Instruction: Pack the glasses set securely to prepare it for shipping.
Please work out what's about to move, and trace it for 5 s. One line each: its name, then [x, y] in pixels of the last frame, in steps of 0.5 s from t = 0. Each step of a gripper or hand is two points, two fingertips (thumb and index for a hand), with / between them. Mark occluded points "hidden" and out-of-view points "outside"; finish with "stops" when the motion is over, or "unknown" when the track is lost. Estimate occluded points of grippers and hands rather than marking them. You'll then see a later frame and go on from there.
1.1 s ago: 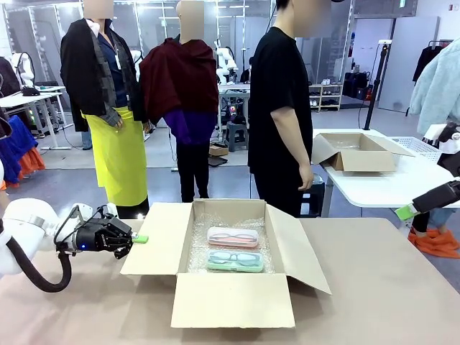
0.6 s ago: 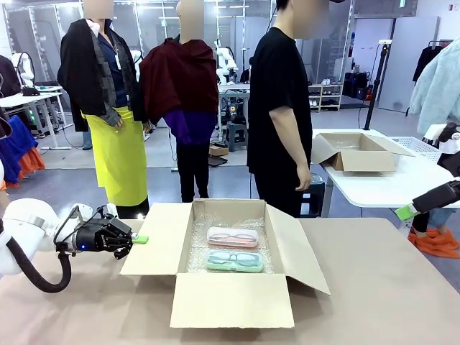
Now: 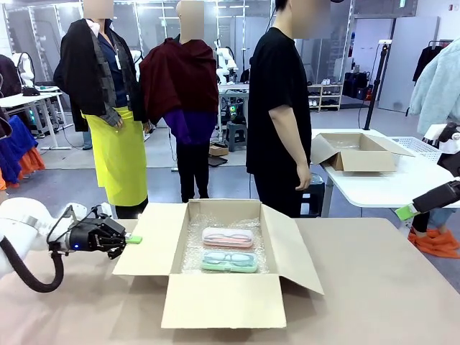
open cardboard box with glasses cases: [221, 262] [175, 261] [128, 250] [93, 254] [73, 253] stops
open cardboard box with bubble wrap: [357, 152] [357, 152] [357, 152] [357, 152] [345, 154] [345, 149] [331, 156] [234, 218] [212, 240] [210, 250] [209, 251]
pink glasses case: [228, 238] [188, 237] [146, 229] [117, 232] [99, 232] stops
green glasses case: [229, 262] [185, 260] [141, 251] [108, 255] [88, 254] stops
hand on the left: [308, 185]/[297, 189] [305, 185]/[295, 190] [331, 169]/[326, 175] [336, 154]/[333, 163] [328, 151]/[324, 162] [311, 145]/[307, 159] [266, 154]/[259, 175] [186, 166]/[179, 168] [162, 178]/[153, 173] [152, 187]/[142, 182] [167, 187]/[160, 188]
hand on the right: outside outside [342, 121]/[349, 122] [350, 132]/[356, 132] [346, 142]/[352, 139] [349, 131]/[354, 131] [341, 137]/[346, 137] [265, 184]/[273, 186] [253, 197]/[259, 199] [256, 200]/[261, 203] [271, 203]/[275, 207]
robot's left gripper: [143, 241]/[143, 242] [98, 239]/[98, 239] [49, 226]/[49, 227] [14, 234]/[14, 235] outside outside outside outside outside outside [25, 210]/[14, 200]

